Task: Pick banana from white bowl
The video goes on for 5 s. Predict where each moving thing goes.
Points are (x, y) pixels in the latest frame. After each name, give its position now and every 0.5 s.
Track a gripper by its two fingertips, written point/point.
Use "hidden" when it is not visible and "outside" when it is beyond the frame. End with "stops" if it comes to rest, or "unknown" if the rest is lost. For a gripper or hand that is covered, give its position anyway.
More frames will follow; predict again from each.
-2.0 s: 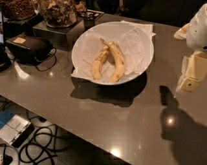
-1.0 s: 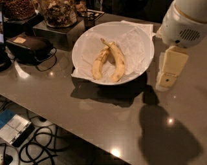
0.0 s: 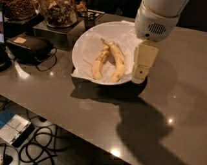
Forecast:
robot gripper with beige fingers: (137, 82)/(139, 35) (123, 74)/(131, 35) (118, 70)/(129, 35) (113, 66)/(127, 35) (114, 61)/(130, 37) (117, 58)/(133, 41) (117, 58)/(133, 44) (117, 58)/(133, 46) (115, 59)/(133, 46) (112, 62)/(129, 48) (111, 64)/(127, 50)

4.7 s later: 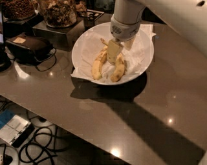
yellow banana with long stem: (117, 60) (117, 60) (117, 60) (117, 60) (117, 60) (117, 60) (117, 61) (117, 61) (118, 59) (119, 57) (117, 55)
robot gripper with beige fingers: (112, 63)/(127, 49) (111, 64)/(127, 51) (111, 64)/(126, 52) (111, 65)/(126, 54) (111, 66)/(125, 56) (113, 65)/(123, 57) (114, 65)/(122, 58) (114, 64)/(122, 58) (116, 62)/(123, 55) (119, 57)/(124, 51) (117, 53)/(122, 46)

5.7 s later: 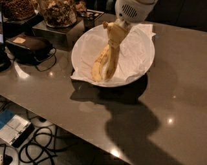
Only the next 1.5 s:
yellow banana with long stem: (113, 51) (107, 48) (107, 48) (89, 53)
robot gripper with beige fingers: (112, 47)/(117, 40) (107, 43)/(113, 36) (107, 43)/(113, 36) (88, 48)/(94, 40)

